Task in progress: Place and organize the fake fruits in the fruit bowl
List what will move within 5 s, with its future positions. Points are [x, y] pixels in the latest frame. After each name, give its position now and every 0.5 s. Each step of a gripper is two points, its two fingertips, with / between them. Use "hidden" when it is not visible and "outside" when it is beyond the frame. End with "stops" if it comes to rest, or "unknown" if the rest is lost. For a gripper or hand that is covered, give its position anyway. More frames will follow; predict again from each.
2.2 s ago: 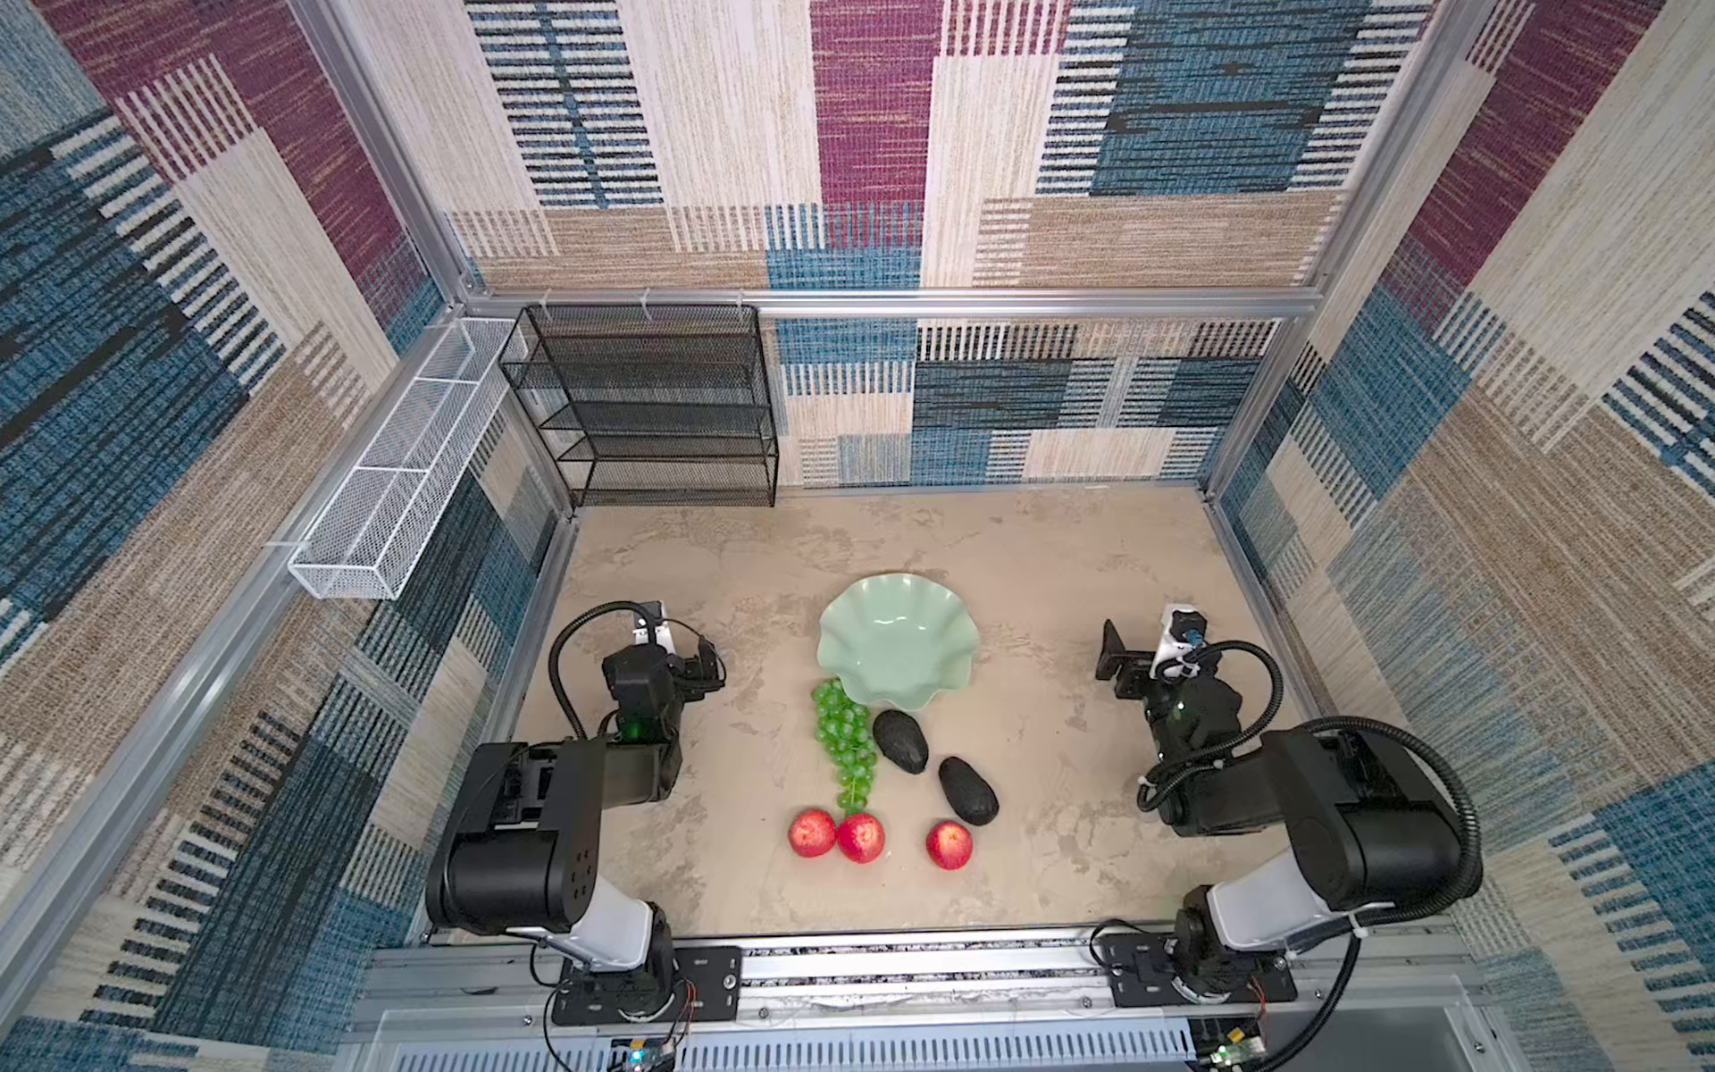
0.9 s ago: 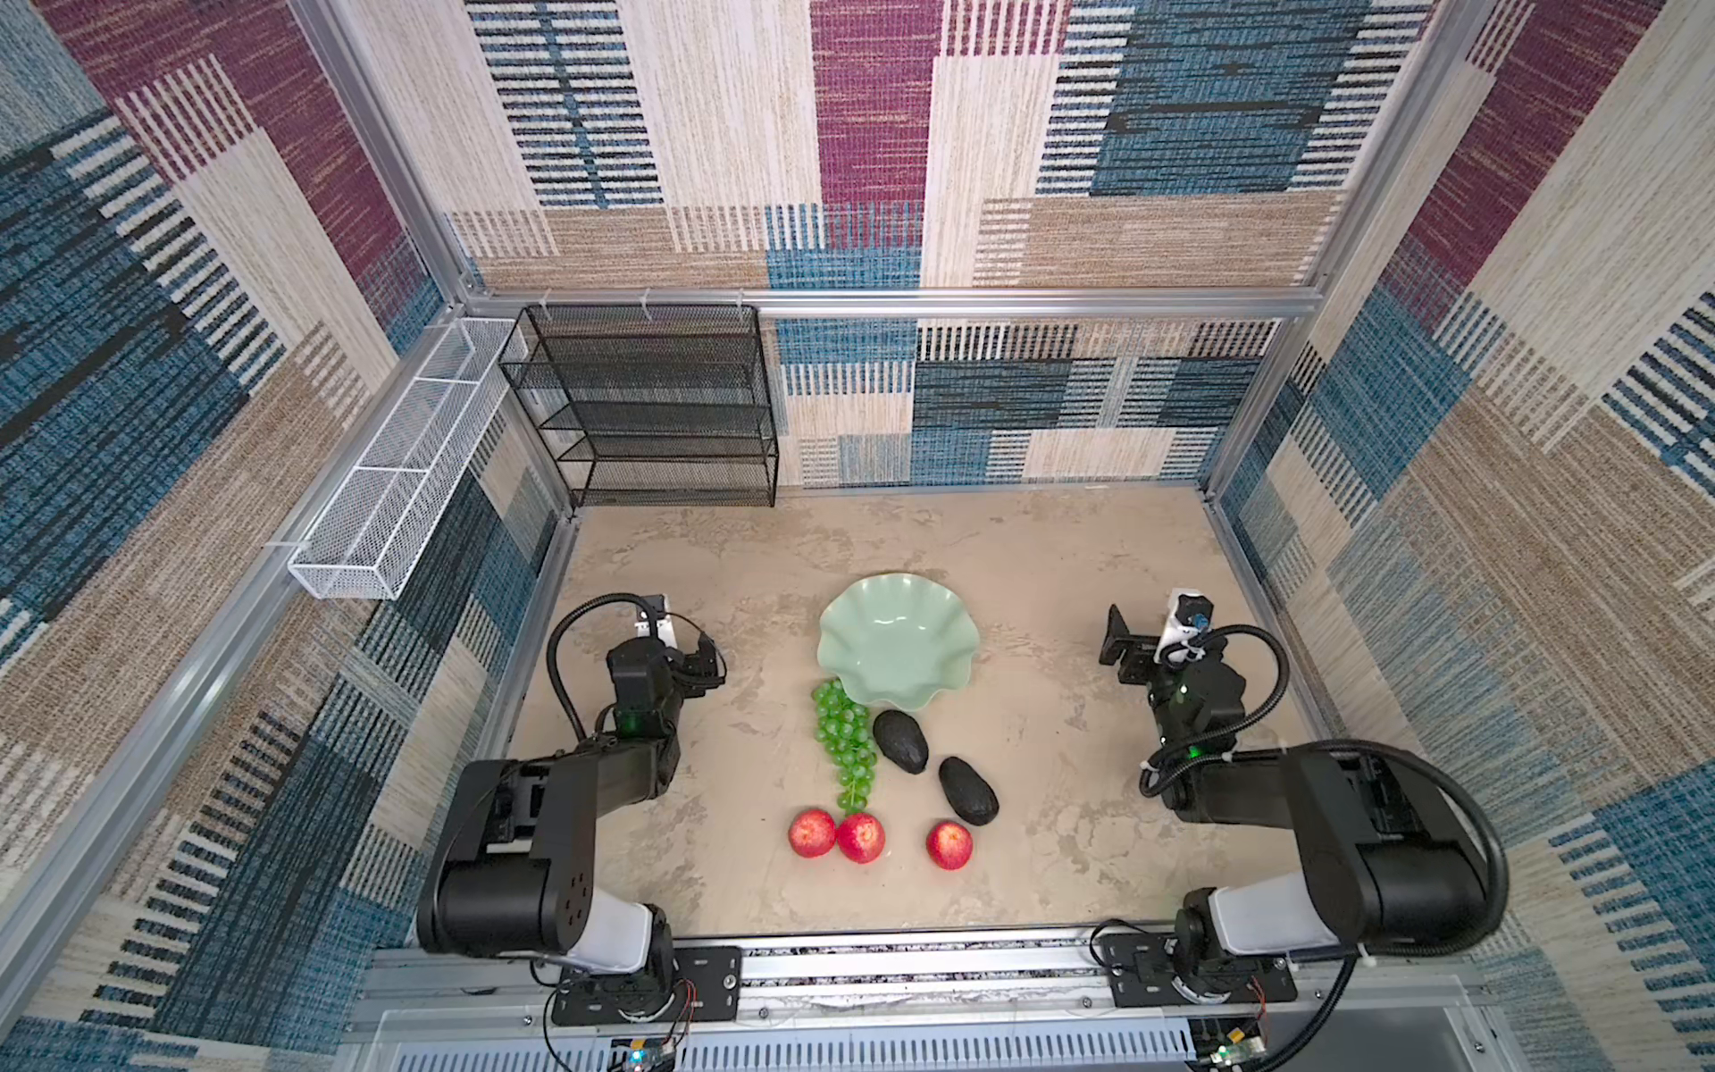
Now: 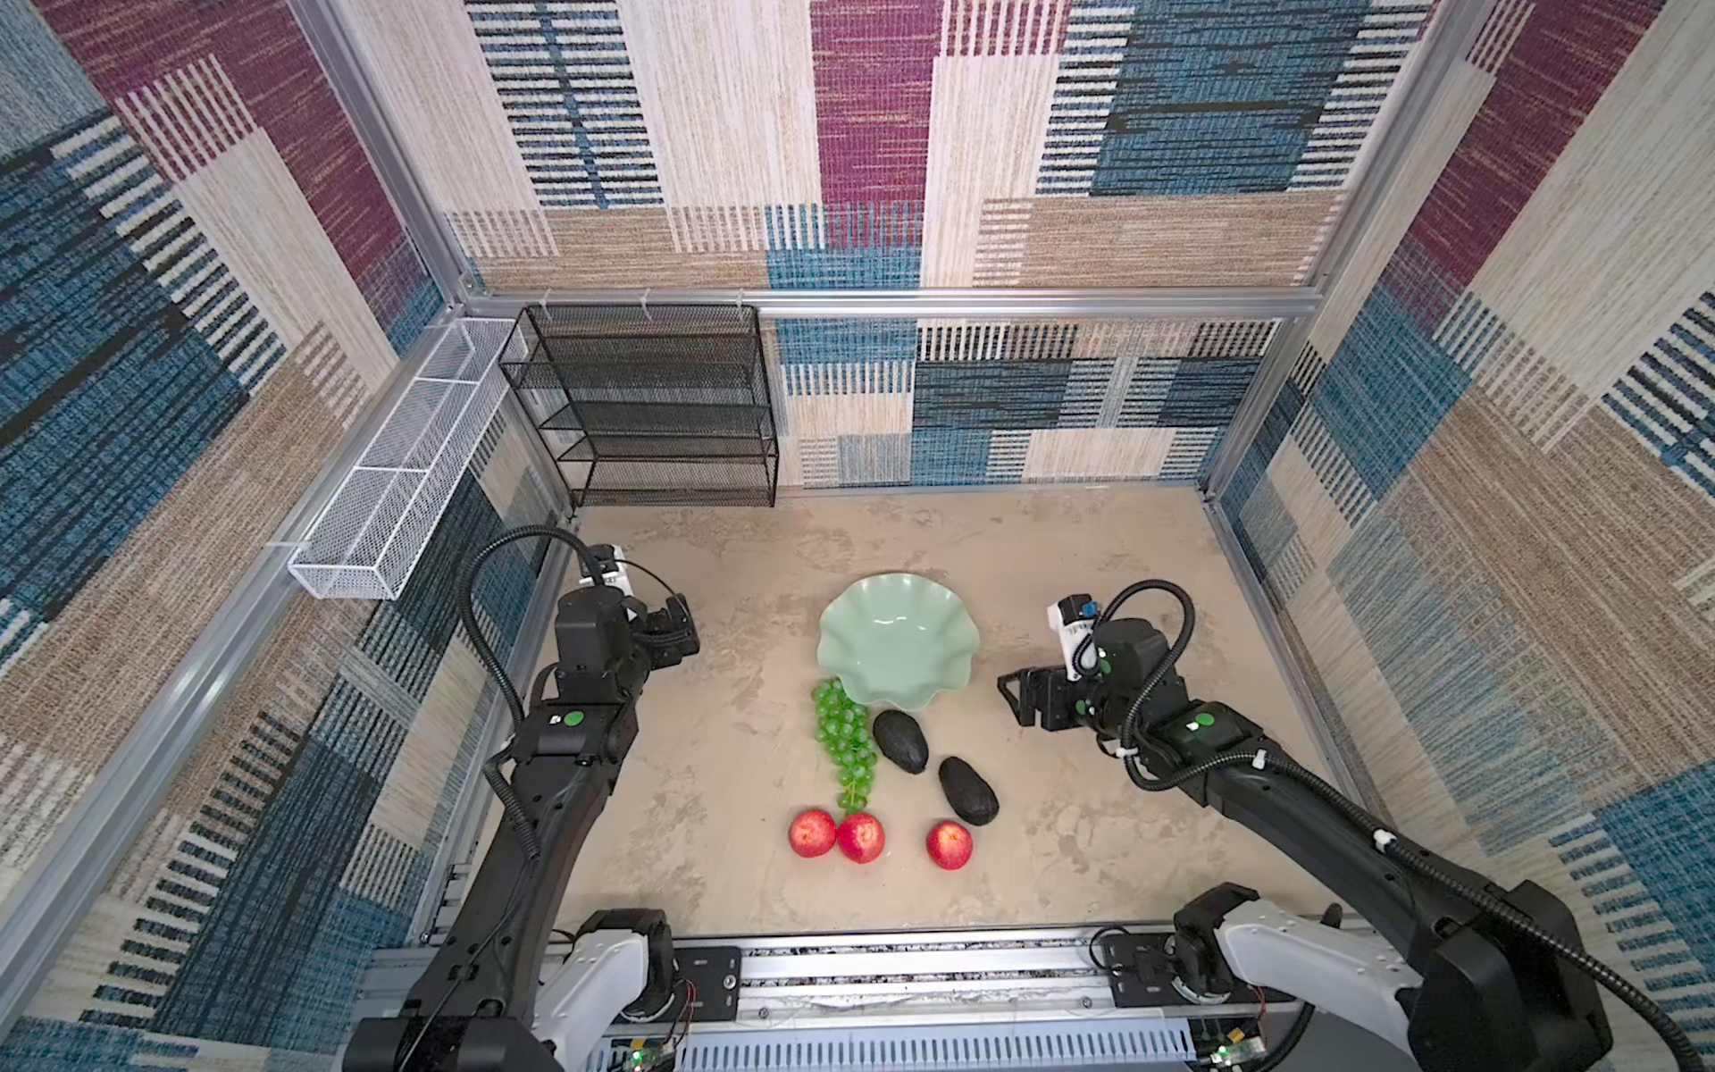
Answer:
dark avocado: [967, 791] [967, 791] [977, 781] [937, 696] [893, 640] [880, 635] stops
red apple: [812, 831] [812, 831] [812, 831] [812, 831] [812, 831] [812, 831] [812, 831] [809, 832] [823, 790] [881, 683] [926, 630]
robot's left gripper: [609, 616]/[680, 600] [614, 619]/[685, 604] [615, 618]/[685, 603] [616, 620]/[685, 605] [615, 621]/[685, 606] [684, 692]/[732, 673] [746, 817]/[795, 802] [778, 827]/[828, 818] [788, 824]/[818, 819] [882, 656]/[911, 657] [912, 627]/[938, 628]
robot's right gripper: [1000, 682]/[1052, 676] [958, 769]/[1009, 754] [950, 791]/[986, 781] [932, 688]/[965, 681] [866, 633]/[894, 624] [858, 640]/[898, 628] [895, 573]/[956, 560] [907, 593]/[968, 583] [909, 591]/[970, 580] [945, 583]/[1006, 576] [971, 605]/[1033, 603]

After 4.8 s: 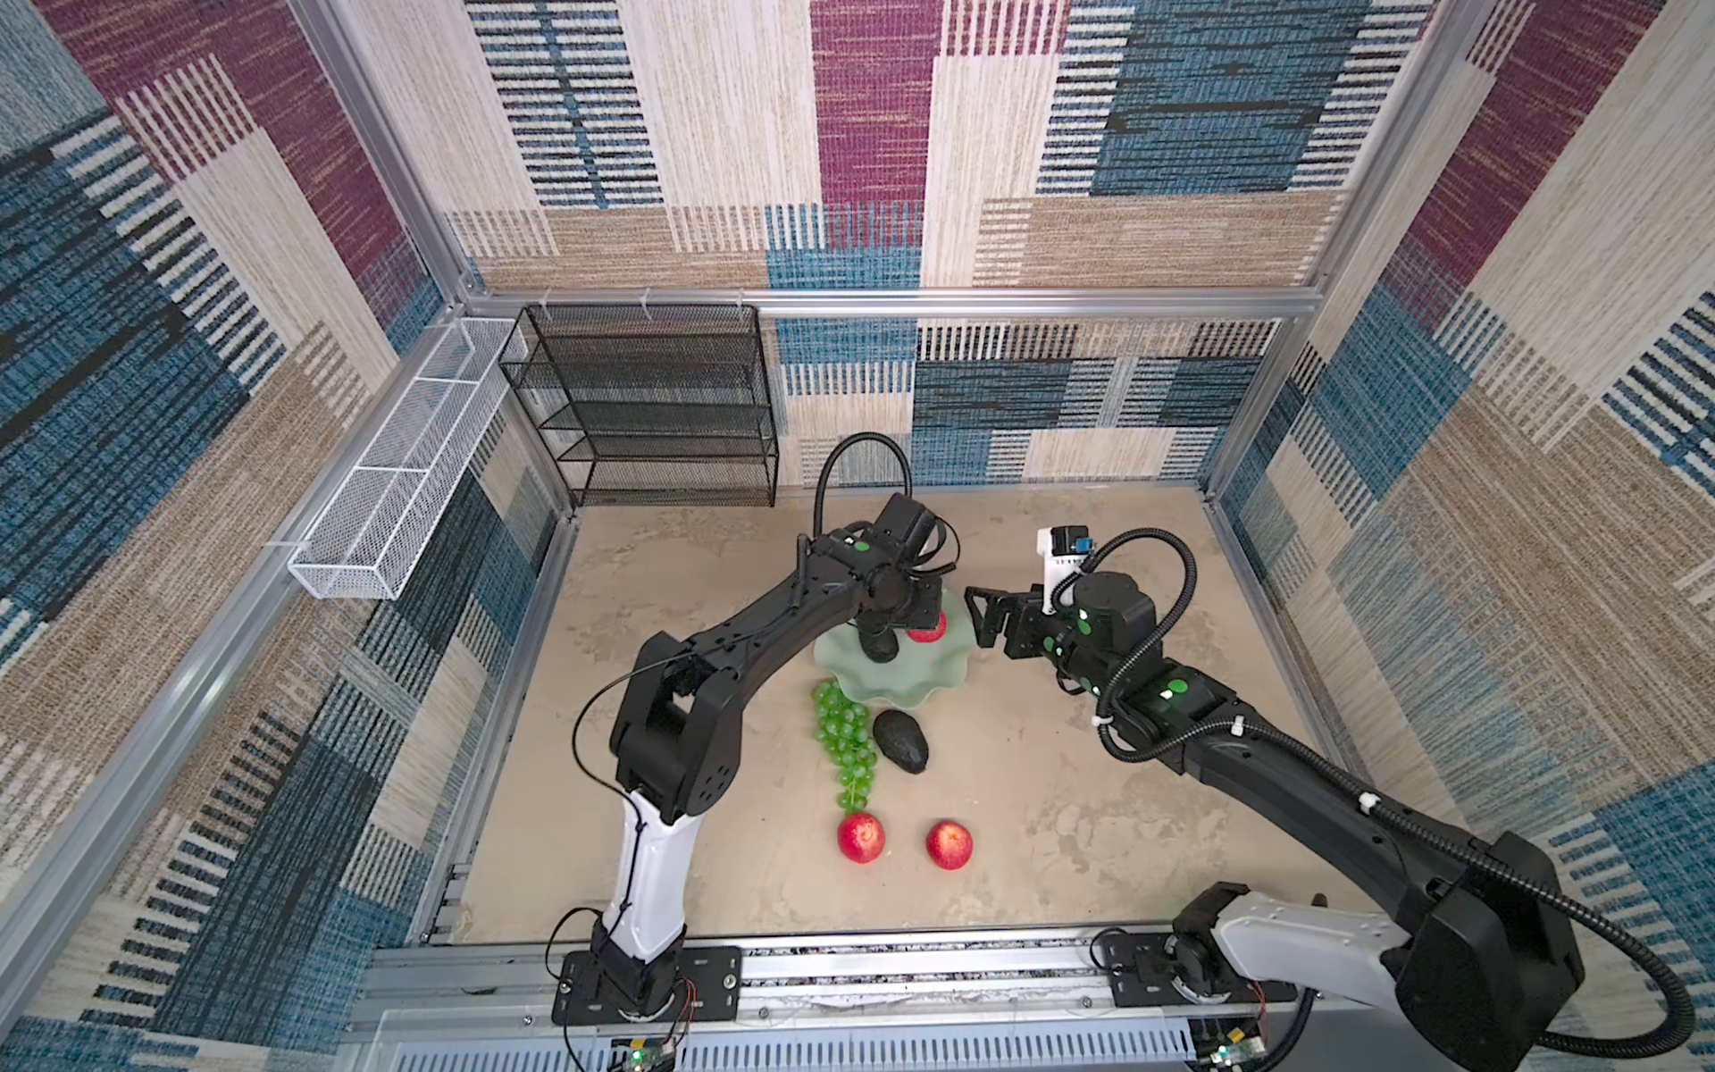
dark avocado: [900, 740] [900, 740] [900, 740] [900, 740] [920, 737] [970, 663] [930, 608] [922, 624] stops
red apple: [925, 619] [927, 646] [914, 661] [903, 670] [921, 660] [919, 662] [916, 662] [912, 668] stops
robot's left gripper: [912, 615]/[939, 617] [904, 633]/[941, 635] [862, 569]/[909, 566] [728, 618]/[779, 603] [684, 665]/[736, 642] [694, 670]/[745, 648] [693, 703]/[745, 681] [750, 747]/[797, 729] [811, 818]/[861, 812] [832, 829]/[886, 829] [837, 819]/[870, 820]
robot's right gripper: [967, 592]/[1030, 589] [968, 636]/[1028, 633] [913, 749]/[963, 725] [883, 752]/[928, 732] [910, 771]/[938, 759] [949, 666]/[981, 660] [921, 617]/[949, 605] [909, 622]/[950, 605] [920, 583]/[981, 565] [935, 600]/[997, 586] [937, 603]/[999, 589]

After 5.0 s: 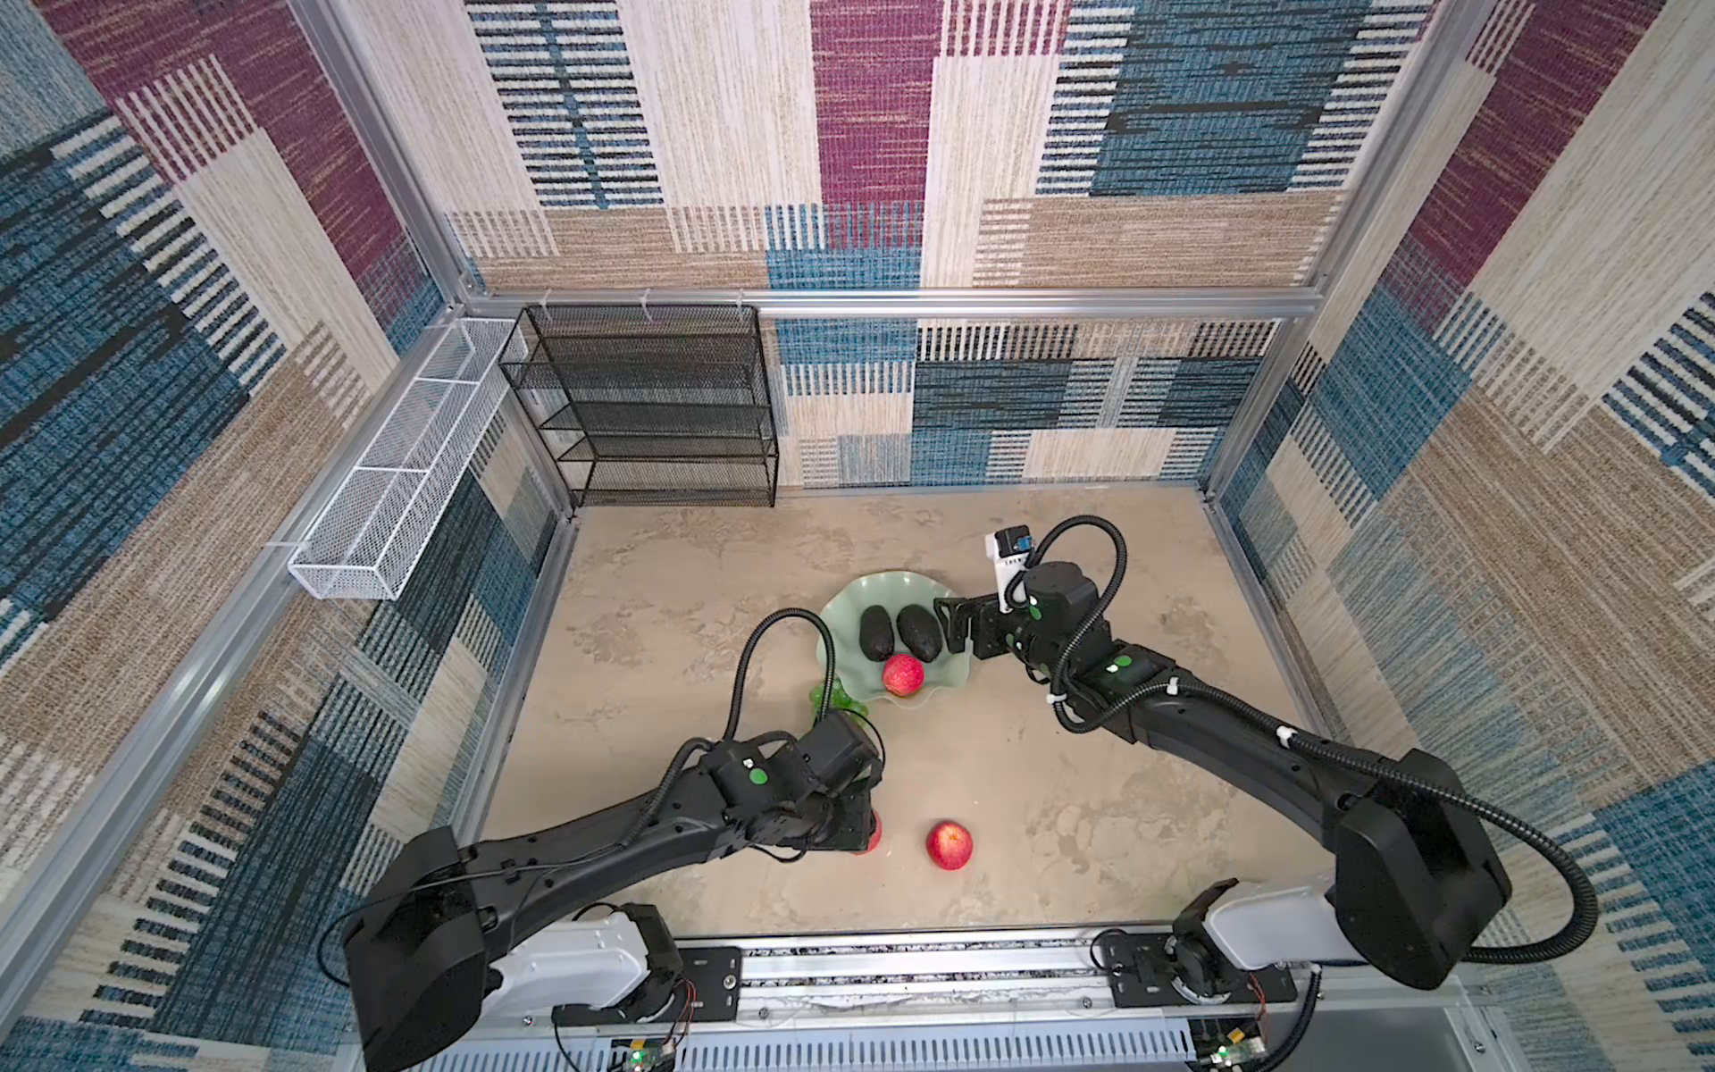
red apple: [857, 828] [844, 675] [857, 660] stops
red apple: [949, 844] [949, 844] [949, 844] [949, 844] [949, 844] hidden [935, 635] [903, 603] stops
robot's left gripper: [839, 826]/[872, 826] [827, 675]/[860, 672] [844, 659]/[874, 657] [845, 649]/[891, 644] [769, 595]/[823, 585] [691, 650]/[748, 631] [683, 687]/[738, 664] [690, 727]/[741, 702] [737, 745]/[783, 723] [799, 752]/[850, 741] [821, 750]/[874, 739]
robot's right gripper: [937, 603]/[999, 589] [945, 611]/[1007, 599] [959, 643]/[1021, 634] [968, 681]/[1028, 672] [914, 838]/[969, 815] [923, 849]/[958, 837] [919, 649]/[954, 643] [884, 605]/[915, 596] [874, 599]/[919, 588] [918, 580]/[980, 568] [951, 590]/[1015, 581]

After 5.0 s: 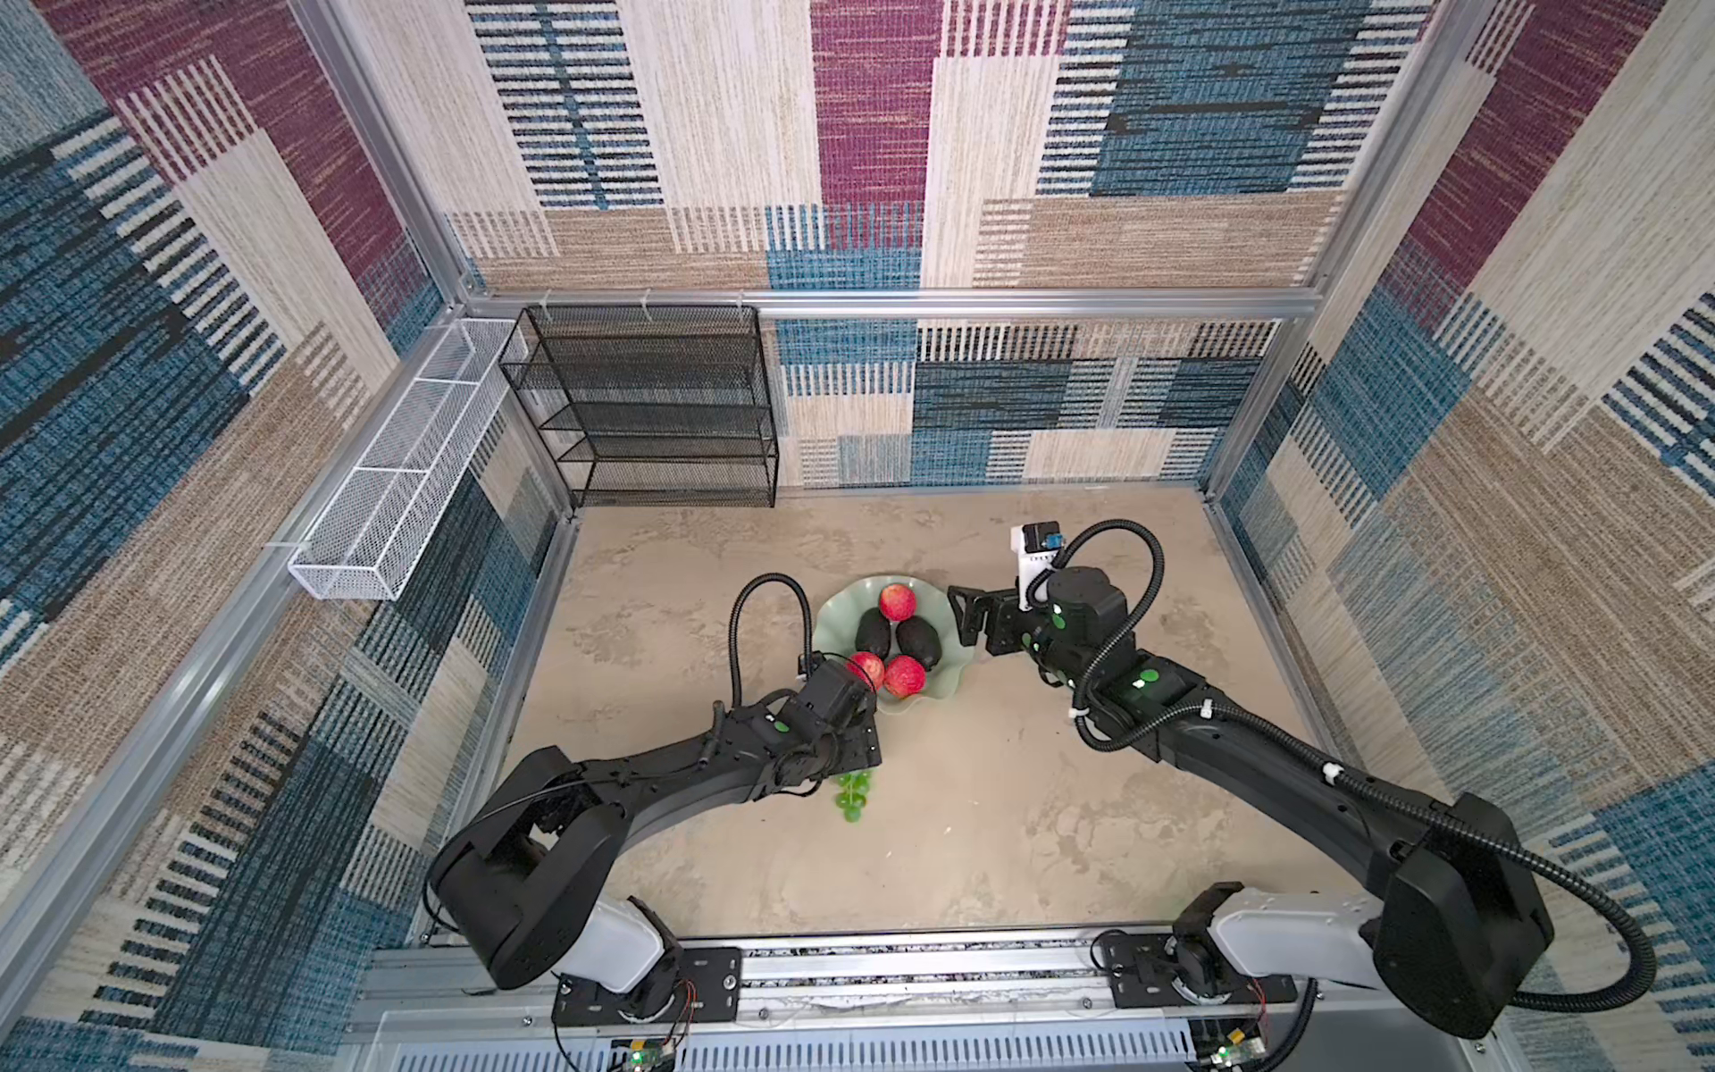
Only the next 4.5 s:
green grape bunch: [841, 748] [836, 756] [790, 734] [840, 656] [887, 641] [891, 651] stops
robot's left gripper: [822, 750]/[874, 740] [827, 757]/[848, 752] [776, 744]/[794, 739] [817, 643]/[840, 643] [878, 619]/[898, 618] [865, 618]/[927, 614] [698, 617]/[774, 618] [622, 677]/[692, 665] [627, 654]/[694, 642] [627, 652]/[695, 641]
robot's right gripper: [951, 590]/[1015, 581] [955, 590]/[1020, 581] [950, 593]/[1013, 586] [960, 592]/[1023, 586] [974, 590]/[1037, 586] [973, 594]/[1036, 590] [1020, 594]/[1086, 592] [1095, 626]/[1168, 632] stops

